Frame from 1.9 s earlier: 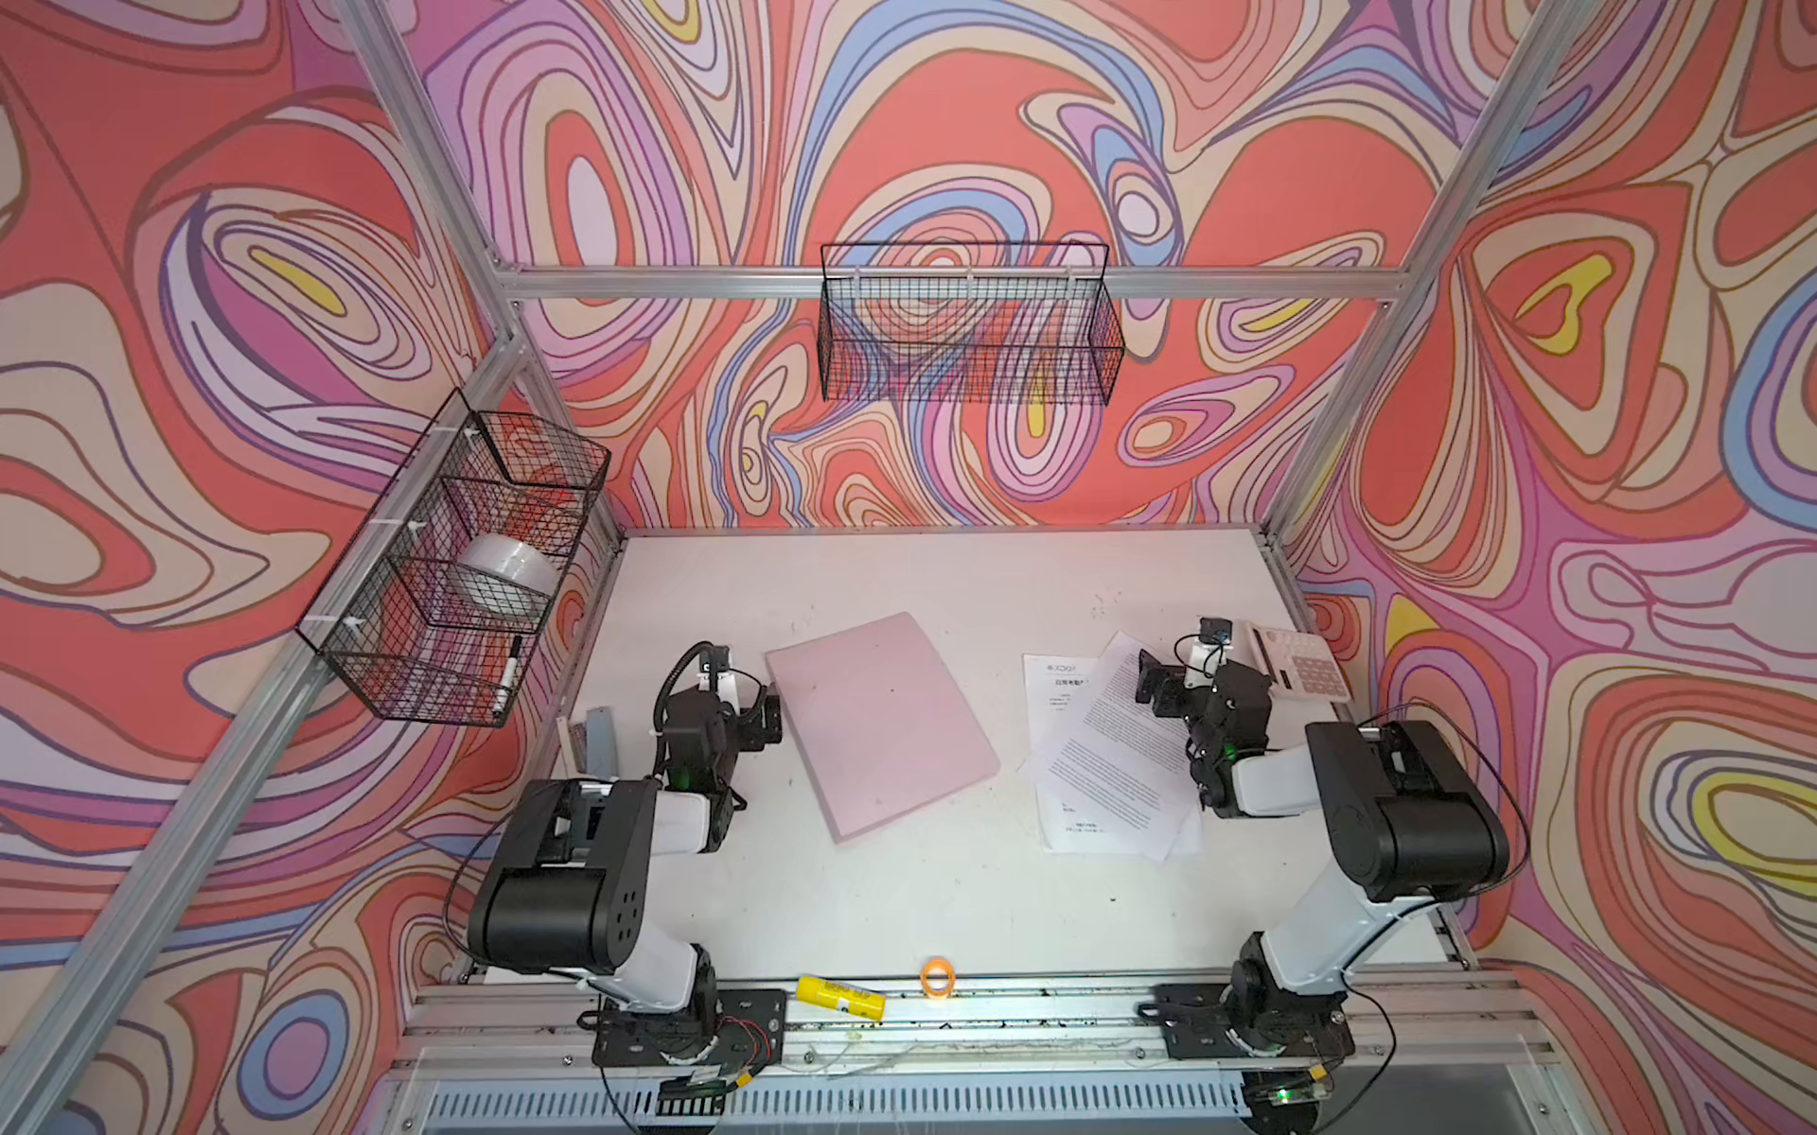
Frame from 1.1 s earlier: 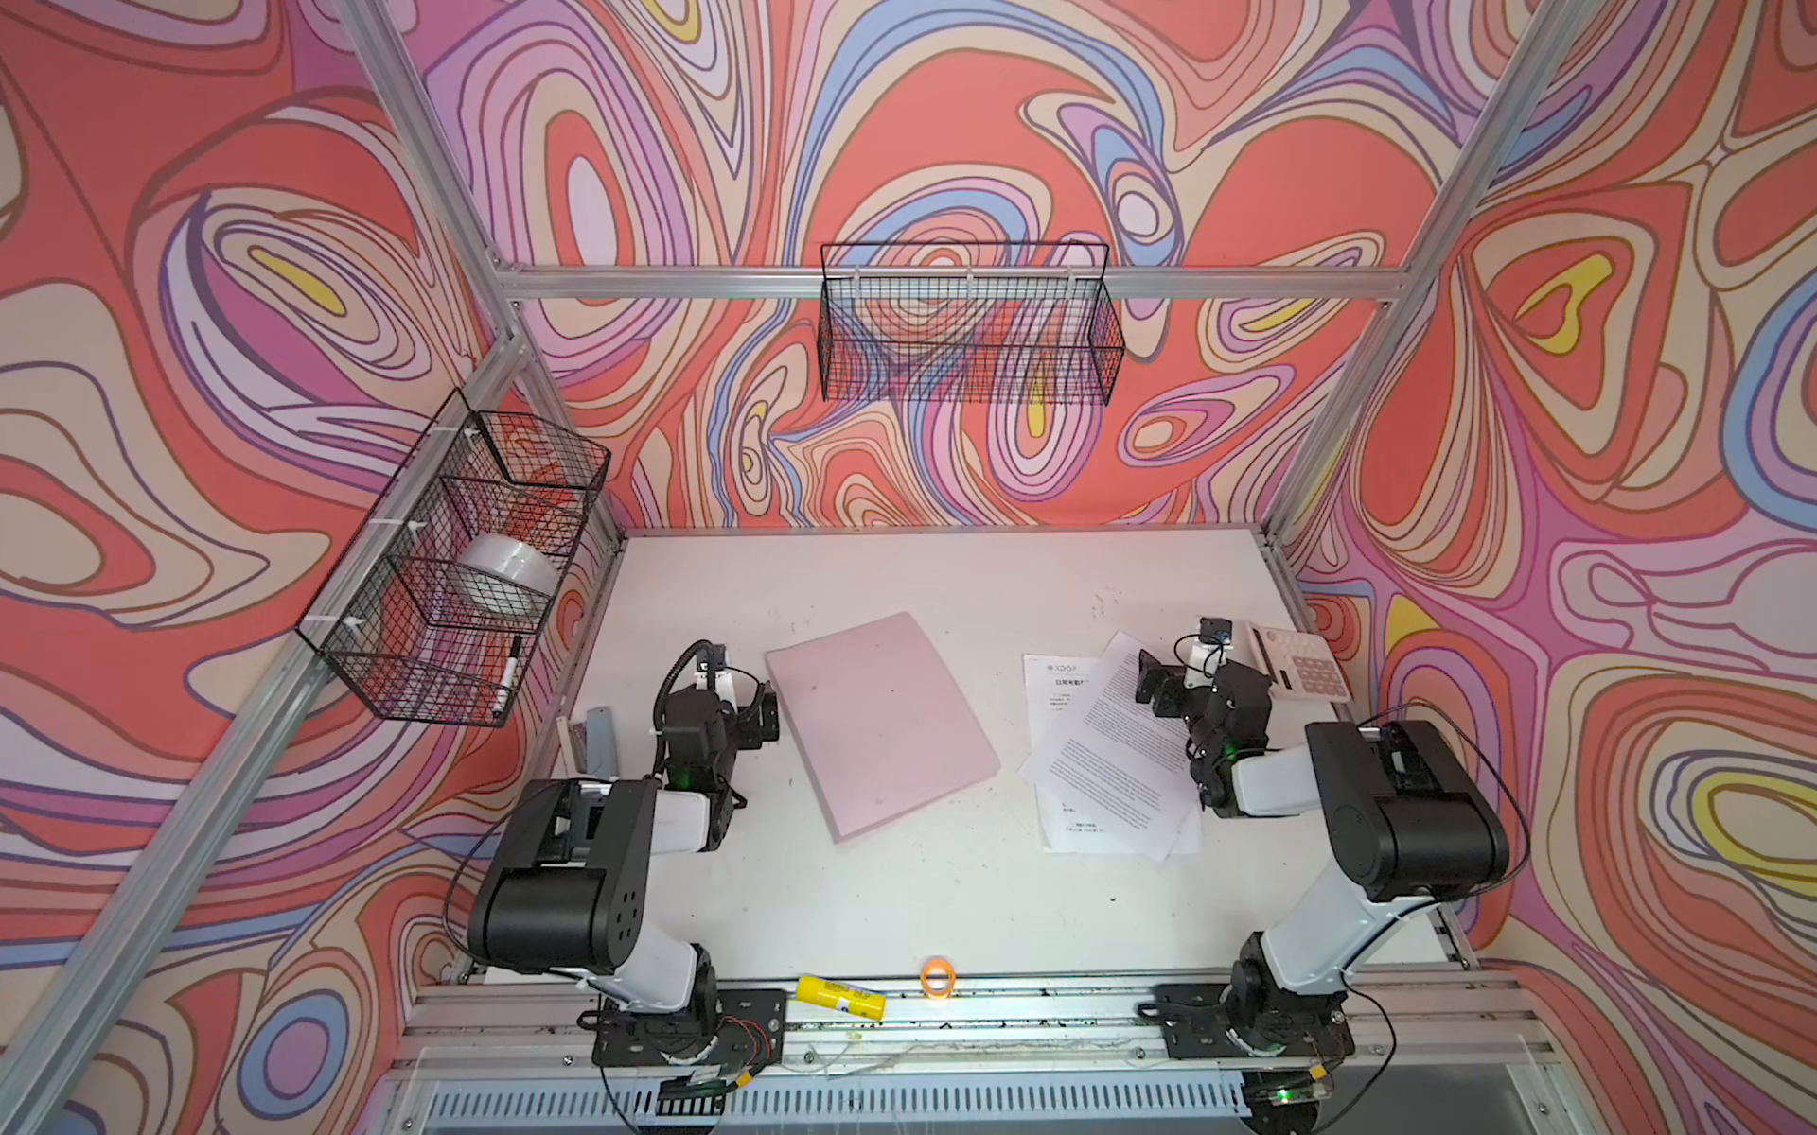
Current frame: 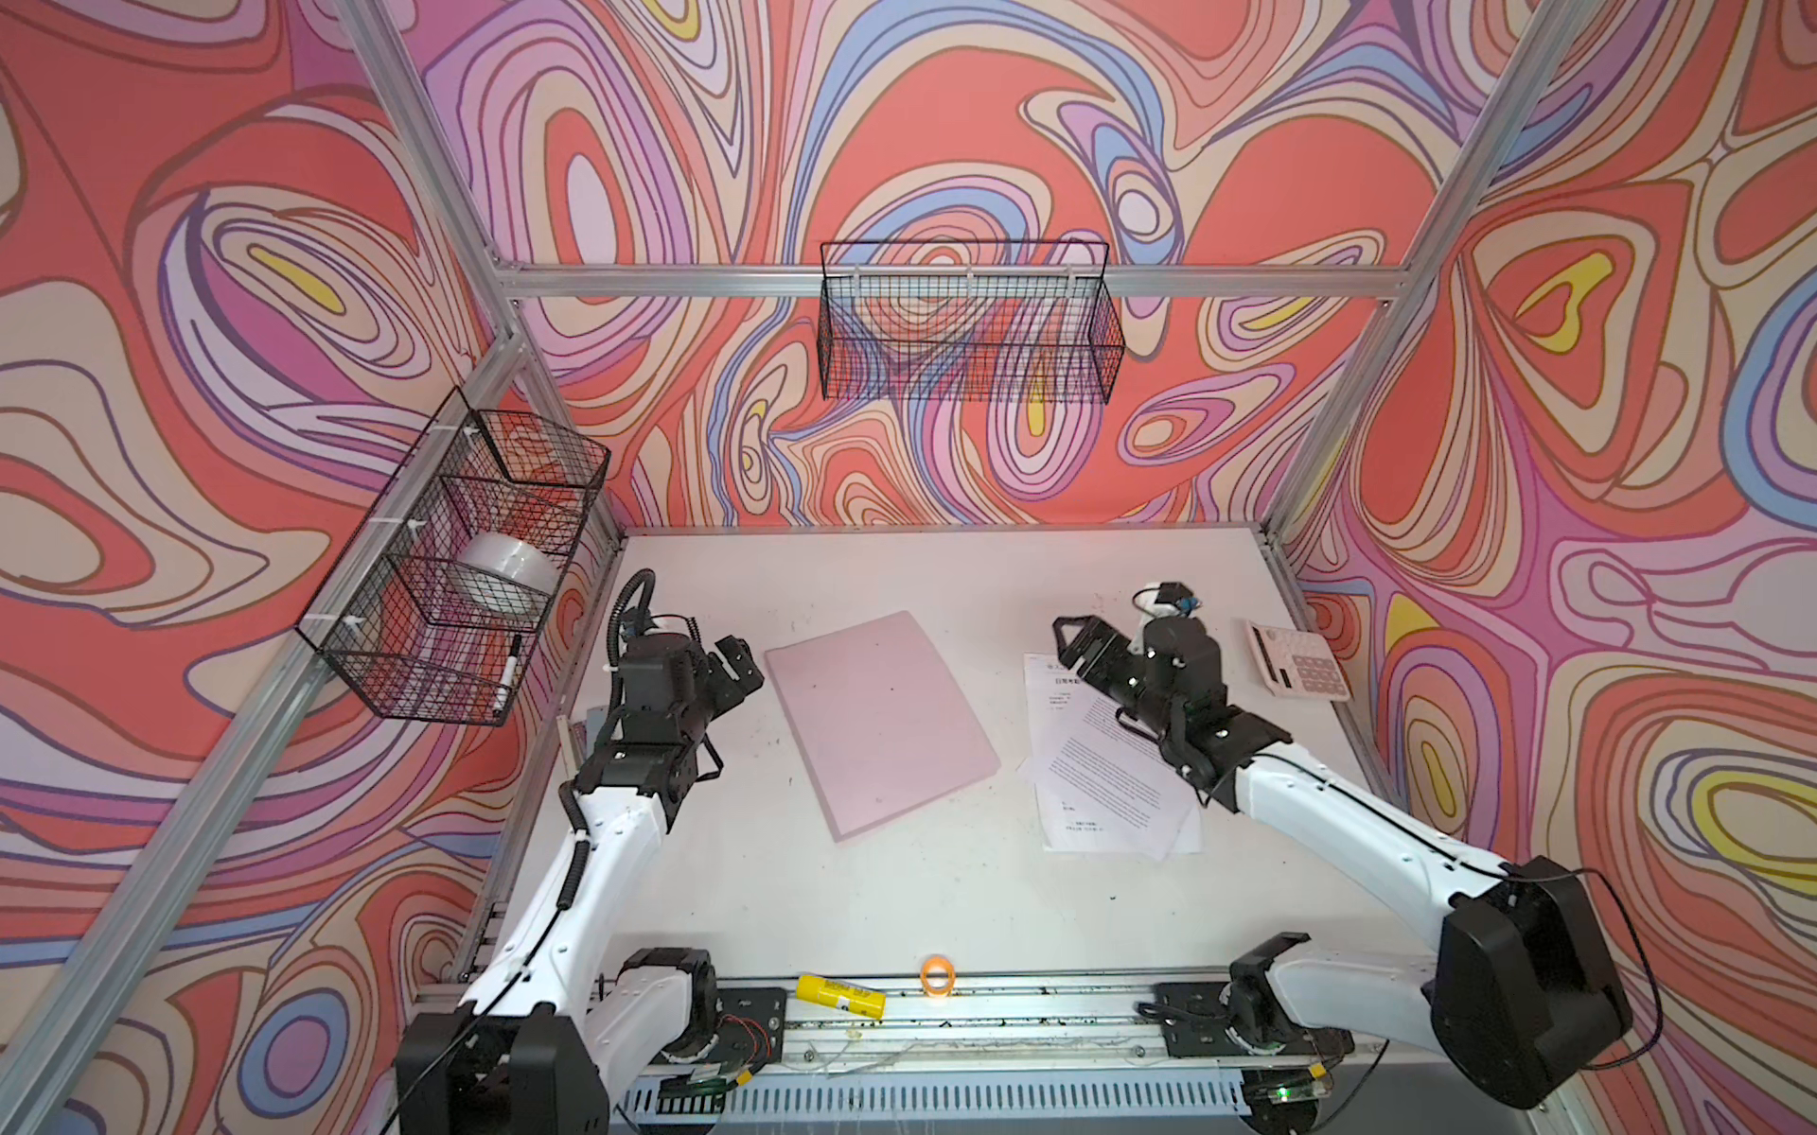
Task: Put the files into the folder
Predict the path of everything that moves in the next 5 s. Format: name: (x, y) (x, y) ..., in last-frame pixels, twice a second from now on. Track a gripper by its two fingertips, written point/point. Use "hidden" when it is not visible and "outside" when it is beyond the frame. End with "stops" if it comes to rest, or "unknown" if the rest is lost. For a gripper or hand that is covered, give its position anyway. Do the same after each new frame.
pink folder: (880, 724) (880, 724) (880, 724) (880, 724) (880, 724) (880, 724) (882, 719) (883, 709) (883, 688) stops
robot's left gripper: (680, 686)/(741, 647) (726, 714)/(786, 678) (736, 725)/(796, 691) (737, 728)/(796, 694) (738, 728)/(797, 695) (742, 729)/(799, 697) (743, 728)/(800, 696) (773, 731)/(838, 712) (821, 740)/(893, 755) (838, 747)/(905, 772) (840, 734)/(888, 748)
robot's right gripper: (1056, 624)/(1097, 652) (933, 744)/(950, 767) (884, 795)/(896, 820) (880, 796)/(891, 819) (881, 798)/(891, 821) (912, 782)/(919, 804) (938, 753)/(945, 772) (931, 749)/(931, 749) (930, 707)/(930, 707) (924, 711)/(924, 711) (909, 708)/(909, 708)

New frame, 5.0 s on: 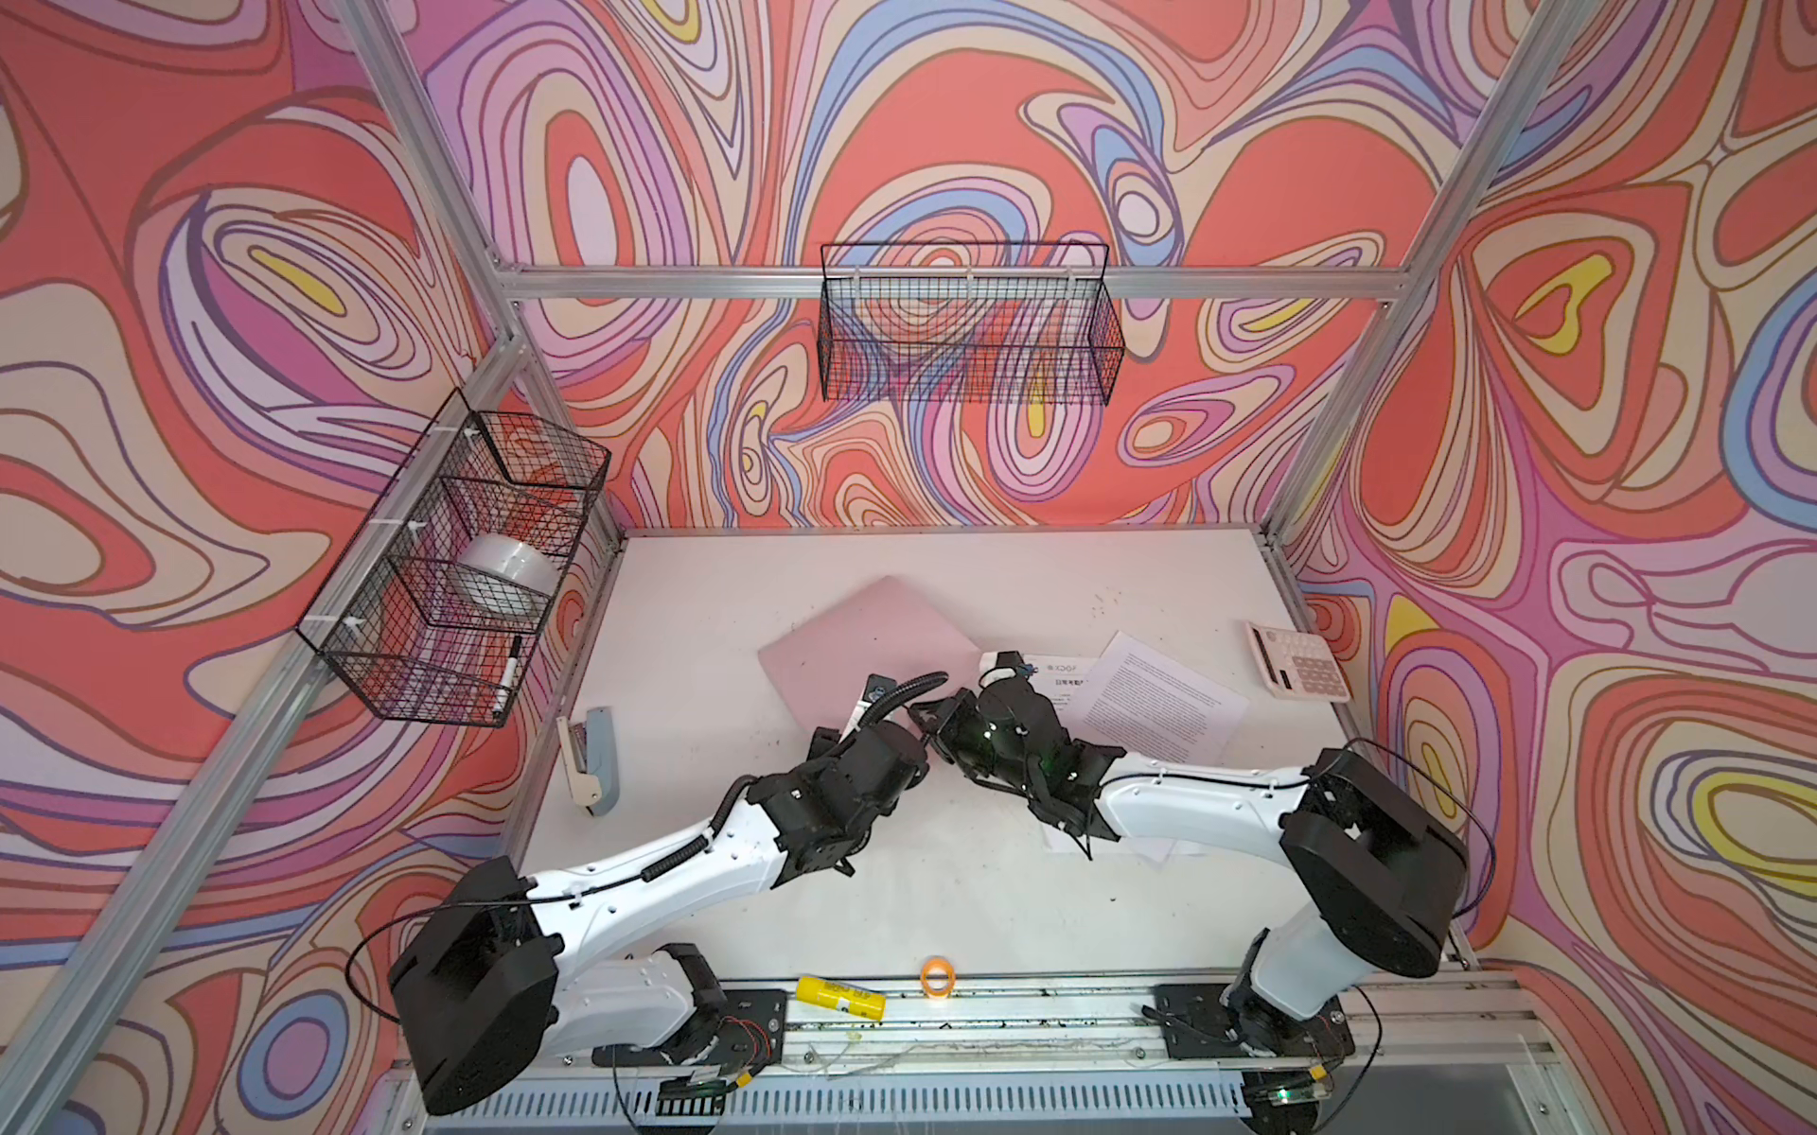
pink folder: (877, 687) (872, 684) (864, 681) (920, 708) (927, 724) (913, 721) (901, 716) (889, 712) (879, 709) stops
robot's left gripper: (839, 733)/(888, 747) (869, 745)/(870, 745) (851, 753)/(852, 753) (857, 758)/(858, 759) (845, 766)/(845, 766) (823, 765)/(825, 765) (783, 782)/(835, 772) (779, 772)/(826, 764) (794, 707)/(843, 698) (837, 658)/(891, 654) (822, 664)/(877, 656)
robot's right gripper: (910, 709)/(910, 709) (898, 708)/(898, 708) (933, 684)/(953, 711) (965, 632)/(991, 651) (910, 646)/(938, 661) (845, 651)/(878, 659) (815, 669)/(851, 667) (811, 677)/(847, 672) (823, 690)/(858, 685) (820, 708)/(855, 703) (824, 717)/(858, 710)

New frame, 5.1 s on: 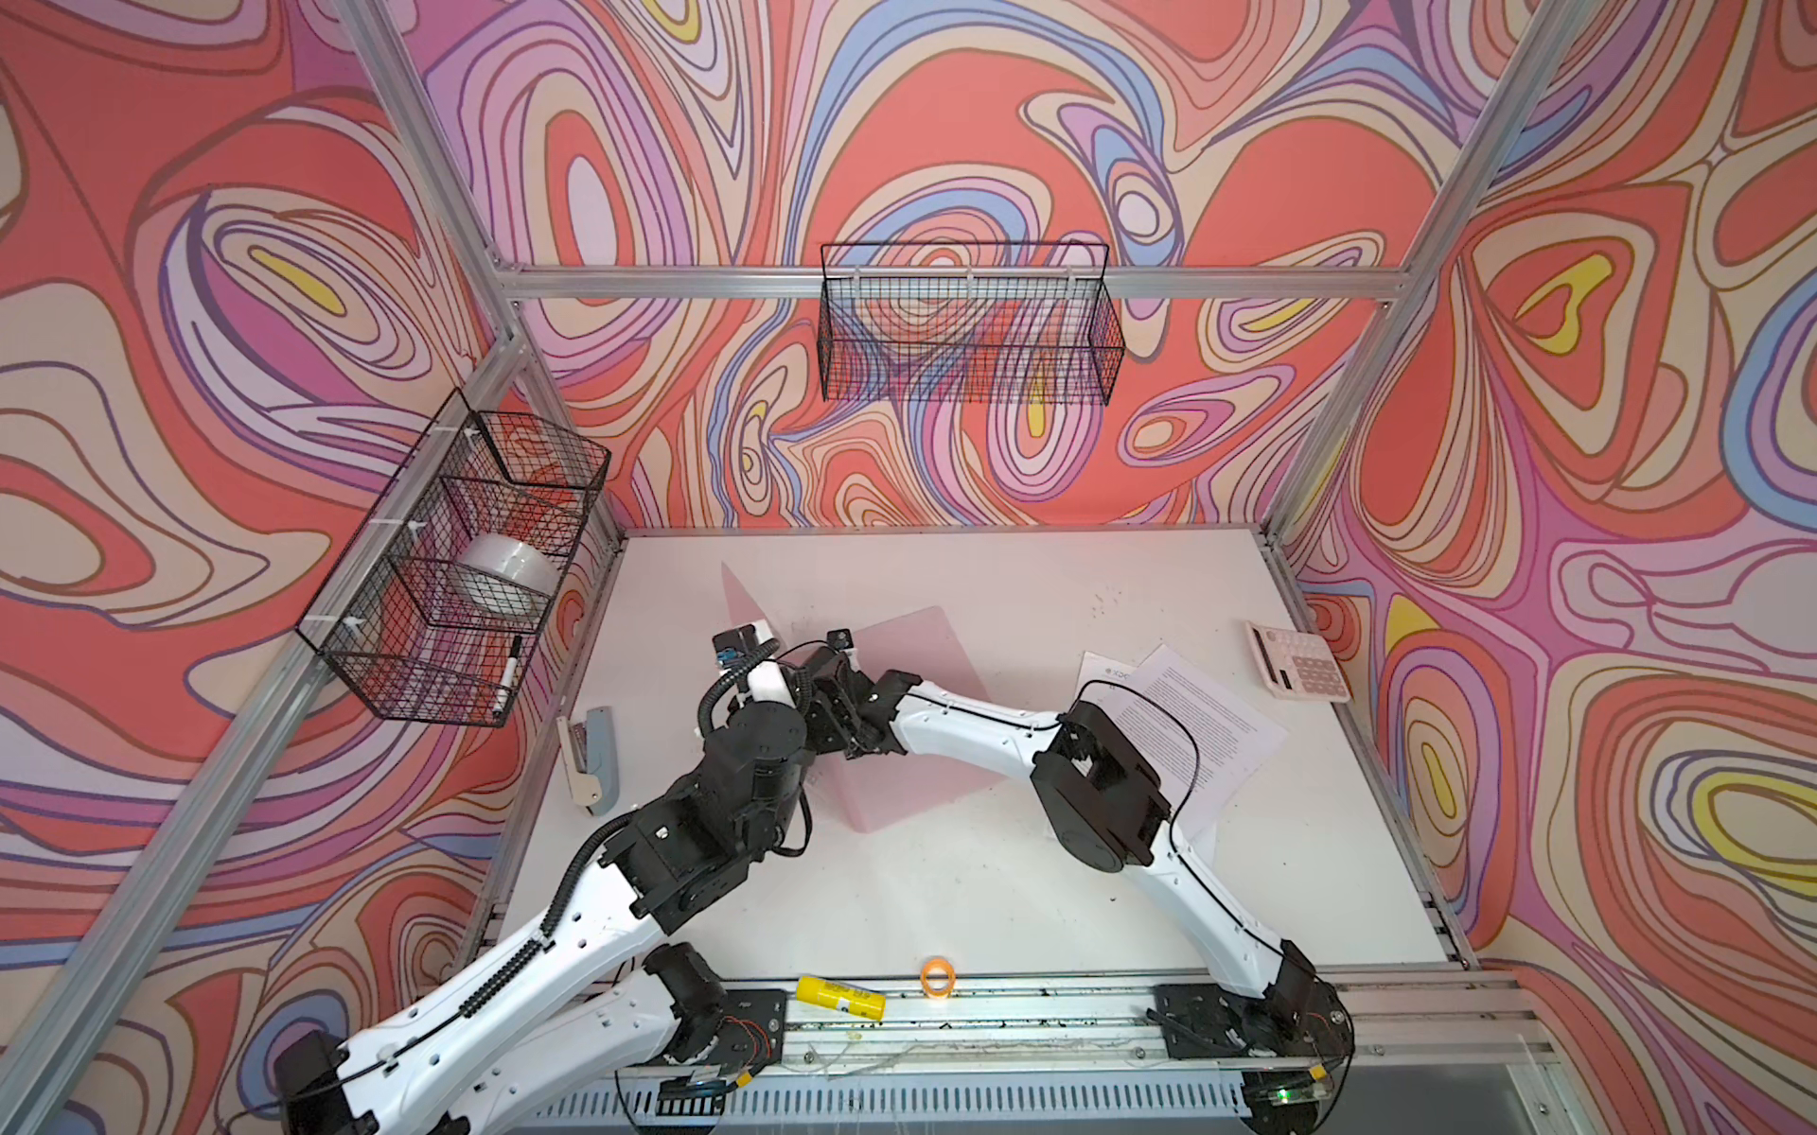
robot's left gripper: (790, 669)/(843, 656) (745, 695)/(796, 674) (708, 741)/(760, 715) (692, 761)/(742, 732) (696, 757)/(750, 734) (696, 741)/(750, 720) (693, 747)/(754, 723) (663, 731)/(722, 705) (752, 697)/(807, 674) (778, 712)/(829, 688) (807, 690)/(859, 668)
robot's right gripper: (825, 717)/(859, 711) (837, 720)/(870, 714) (873, 722)/(907, 721) (863, 732)/(894, 732) (880, 723)/(910, 726) (879, 722)/(912, 725) (876, 718)/(910, 723) (871, 719)/(903, 724) (865, 722)/(896, 726) (879, 698)/(910, 702) (910, 695)/(942, 699)

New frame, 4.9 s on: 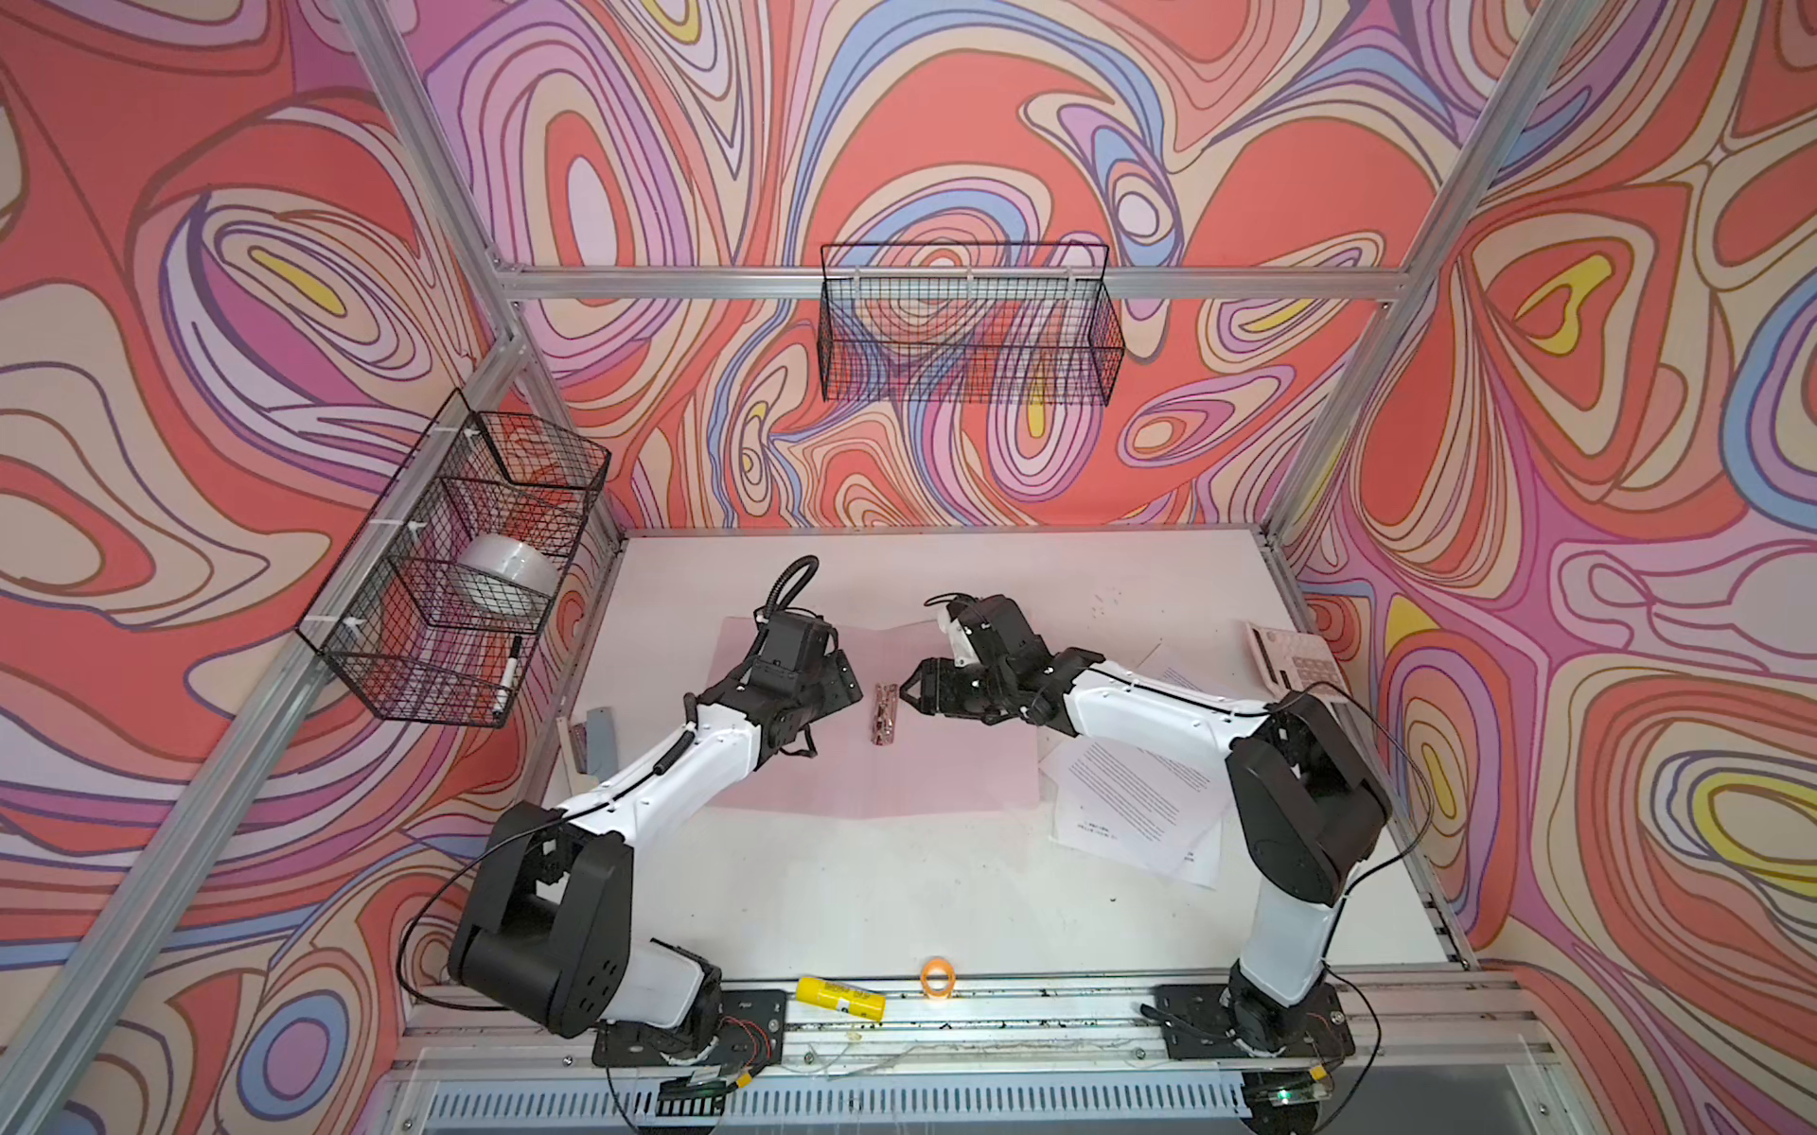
robot's left gripper: (796, 696)/(847, 673) (890, 680)/(940, 667) (1014, 674)/(1060, 674) (1031, 690)/(1075, 693) (1032, 698)/(1076, 701) (1031, 700)/(1074, 703) (1029, 703)/(1072, 706) (1023, 700)/(1065, 702) (1021, 699)/(1062, 700) stops
robot's right gripper: (901, 692)/(933, 695) (1012, 705)/(1042, 715) (1168, 824)/(1196, 848) (1183, 860)/(1207, 884) (1177, 841)/(1197, 867) (1165, 839)/(1184, 864) (1159, 845)/(1180, 869) (1151, 843)/(1171, 866) (1155, 844)/(1163, 854) (1162, 851)/(1162, 852) (1166, 782)/(1166, 782)

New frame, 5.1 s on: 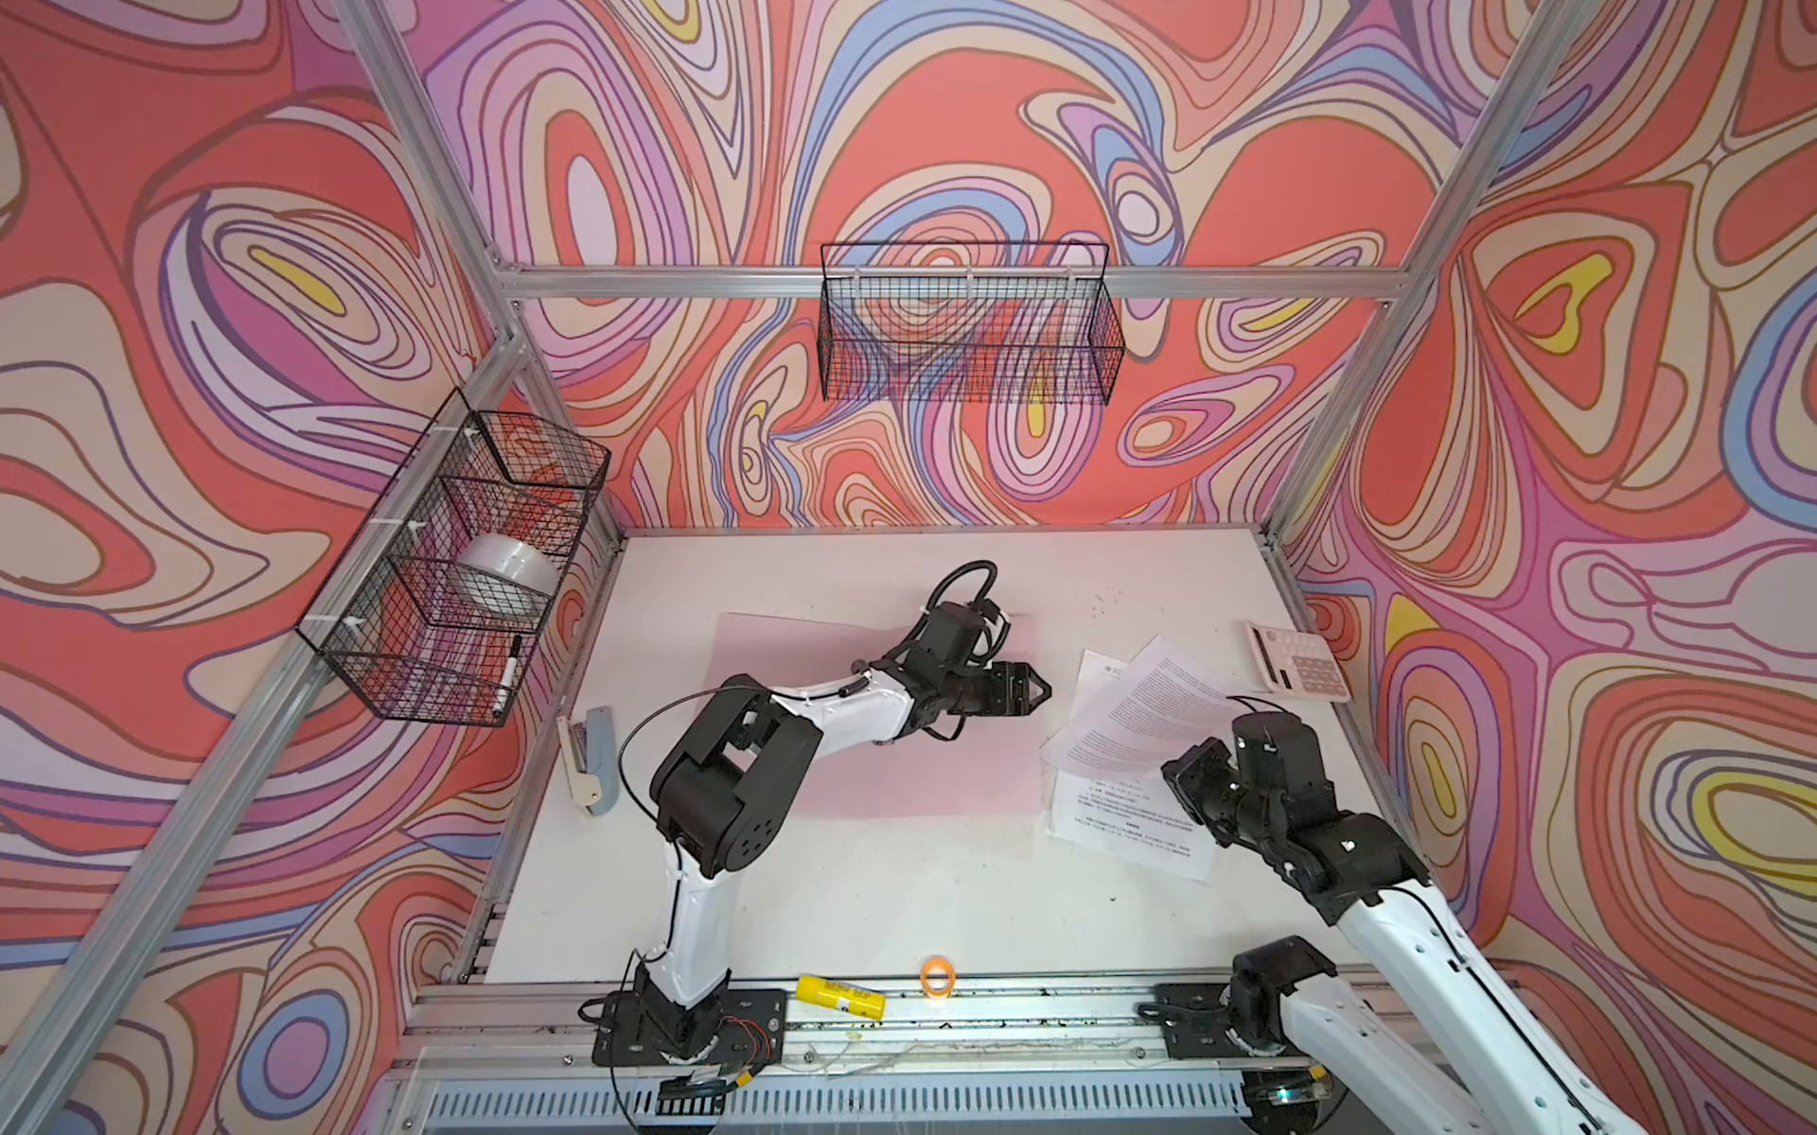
white sheet with dense paragraphs: (1158, 729) (1148, 707) (1109, 667) (1002, 636) (1030, 683) (1014, 714) (1002, 724) stops
robot's left gripper: (1010, 695)/(1049, 693) (1018, 711)/(1057, 708) (999, 721)/(1033, 711) (975, 705)/(1004, 688) (942, 686)/(971, 666) (932, 661)/(963, 642) (933, 693)/(965, 676) stops
robot's right gripper: (1167, 766)/(1167, 766) (1172, 696)/(1172, 696) (1121, 622)/(1121, 622) (1030, 578)/(1030, 578) (1090, 704)/(1090, 704) (1084, 790)/(1084, 790) (1079, 782)/(1102, 800) (1079, 750)/(1098, 767) (1064, 730)/(1081, 745) (1061, 740)/(1074, 754) (1053, 732)/(1062, 743)

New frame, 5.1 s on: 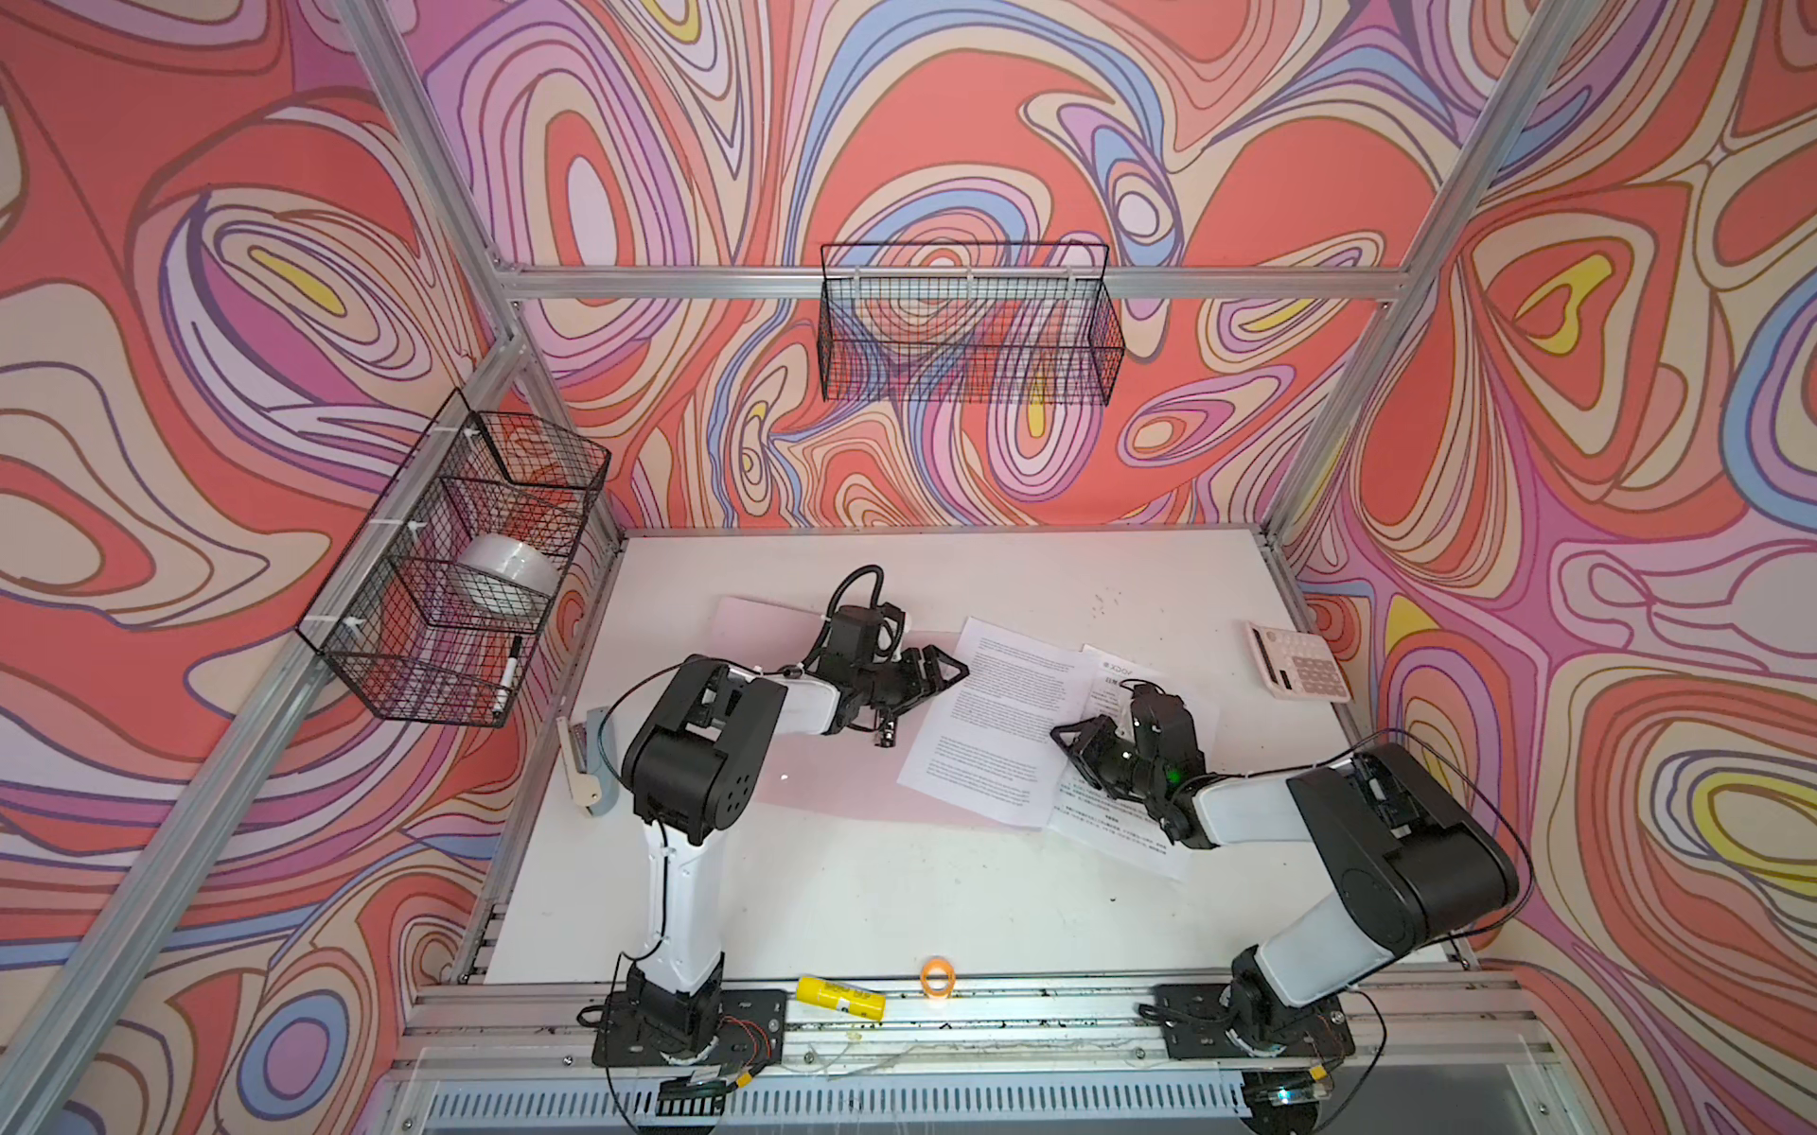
white sheet with dense paragraphs: (1002, 724) (1002, 721) (1000, 692) (997, 663) (1002, 602) (954, 585) (891, 641) (875, 675) (866, 685) (857, 695) (846, 698)
robot's left gripper: (937, 690)/(966, 672) (938, 689)/(967, 672) (938, 689)/(967, 672) (906, 630)/(939, 612) (835, 640)/(874, 620) (794, 645)/(832, 621) (797, 651)/(831, 626) stops
robot's right gripper: (1053, 731)/(1061, 741) (1036, 720)/(1043, 729) (1033, 719)/(1033, 720) (1020, 674)/(1020, 674) (997, 591)/(997, 591) (935, 559)/(935, 559) (908, 624)/(908, 624) (898, 658)/(898, 658) (895, 661)/(895, 661) (884, 675)/(884, 675) (878, 678)/(878, 678)

